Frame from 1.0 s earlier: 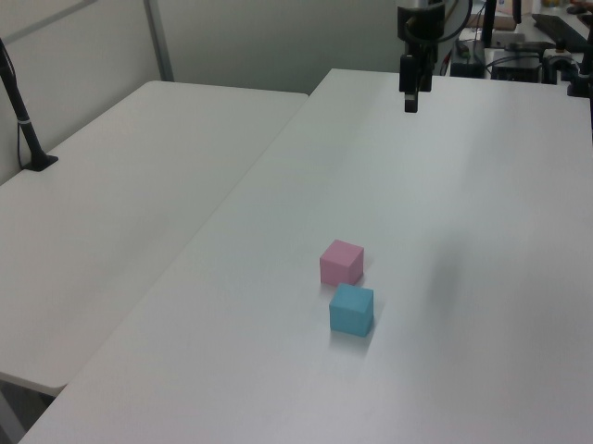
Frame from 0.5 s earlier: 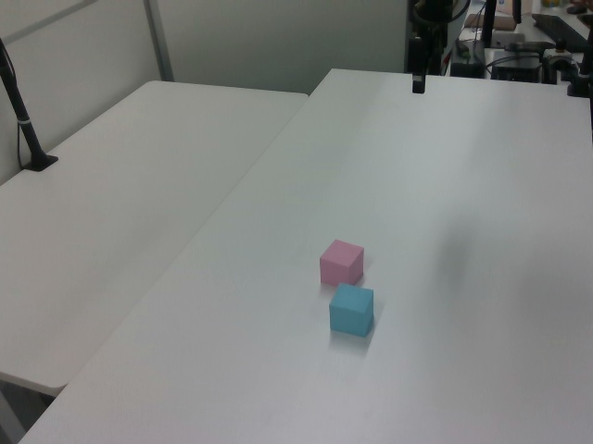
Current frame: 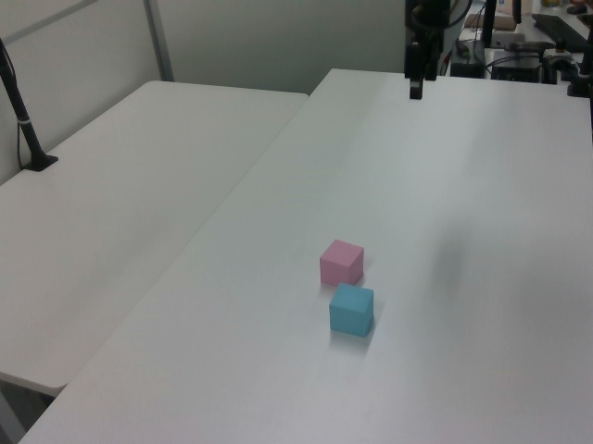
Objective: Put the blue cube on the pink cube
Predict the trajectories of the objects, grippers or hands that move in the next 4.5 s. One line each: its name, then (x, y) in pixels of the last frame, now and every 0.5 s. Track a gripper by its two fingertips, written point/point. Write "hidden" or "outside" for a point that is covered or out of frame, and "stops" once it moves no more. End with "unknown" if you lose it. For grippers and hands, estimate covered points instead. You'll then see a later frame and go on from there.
blue cube: (352, 310) (352, 310) (352, 310) (351, 310) (350, 304) (350, 261) (348, 229) (347, 236) stops
gripper: (428, 87)/(415, 104) (395, 180)/(379, 204) (382, 261)/(366, 292) (369, 296)/(351, 329) (365, 303)/(351, 330) (365, 253)/(355, 273) (364, 218)/(353, 235) (363, 222)/(347, 246) (363, 171)/(343, 195) (421, 82)/(410, 102)

